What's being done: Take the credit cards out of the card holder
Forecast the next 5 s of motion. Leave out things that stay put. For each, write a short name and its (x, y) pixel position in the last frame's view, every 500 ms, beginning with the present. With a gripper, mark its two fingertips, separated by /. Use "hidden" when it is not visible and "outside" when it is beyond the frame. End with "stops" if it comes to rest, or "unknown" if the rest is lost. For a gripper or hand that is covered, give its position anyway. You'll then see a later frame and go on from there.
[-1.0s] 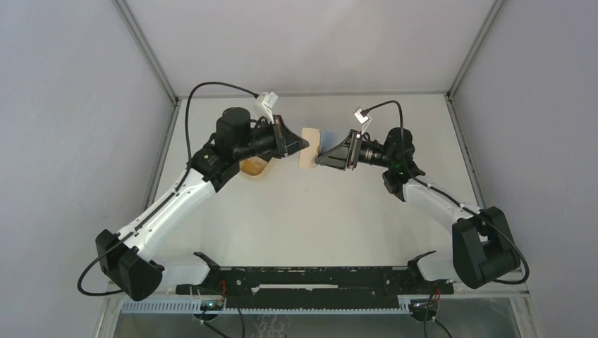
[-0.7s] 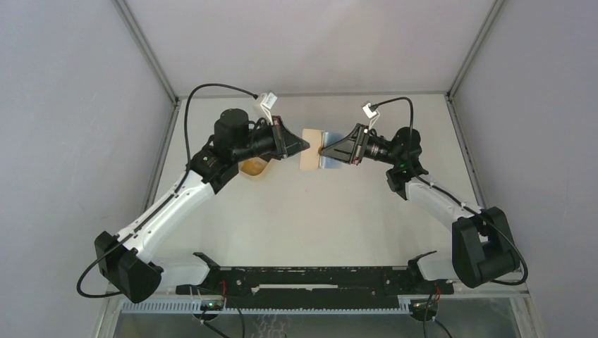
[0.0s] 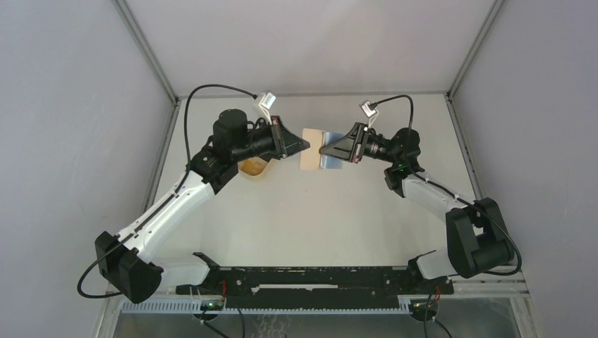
tan and blue card holder: (321, 149) (320, 148) (320, 152) (332, 146) (330, 148) (328, 149) (322, 150) (308, 166) (296, 210) (290, 217) (286, 220)
gold credit card: hidden hidden hidden (322, 147) (320, 149) (320, 149) (331, 147) (330, 135) (267, 130) (251, 157) (254, 163)
robot's left gripper: (308, 143)/(308, 143) (308, 143)/(308, 143) (304, 146)/(304, 146) (299, 148)/(299, 148) (299, 149)/(309, 149) (310, 148)/(310, 148) (305, 150)/(305, 150) (294, 163)/(294, 163) (285, 208)/(285, 208) (271, 219)/(271, 219) (267, 224)/(267, 224)
robot's right gripper: (321, 149)/(321, 149) (316, 150)/(316, 150) (319, 152)/(319, 152) (330, 146)/(330, 146) (327, 148)/(327, 148) (326, 149)/(326, 149) (339, 144)/(339, 144) (342, 137)/(342, 137) (271, 127)/(271, 127) (255, 153)/(255, 153) (258, 159)/(258, 159)

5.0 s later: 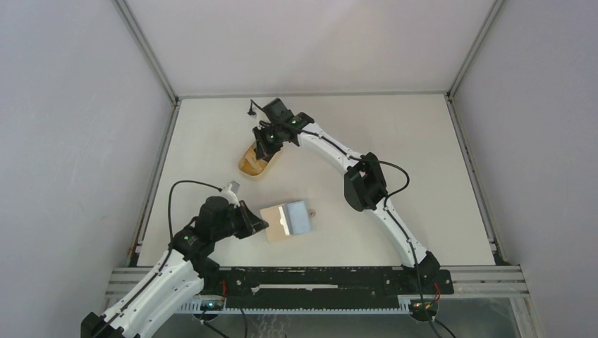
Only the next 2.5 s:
robot's left gripper: (267, 224)/(267, 224) (263, 227)/(263, 227) (254, 229)/(256, 228) (232, 204)/(256, 194) (212, 150)/(237, 141) (207, 139)/(232, 132)
robot's right gripper: (258, 158)/(258, 158) (254, 168)/(257, 166) (260, 156)/(273, 149) (300, 119)/(319, 113) (340, 148)/(361, 150) (347, 139)/(369, 143)

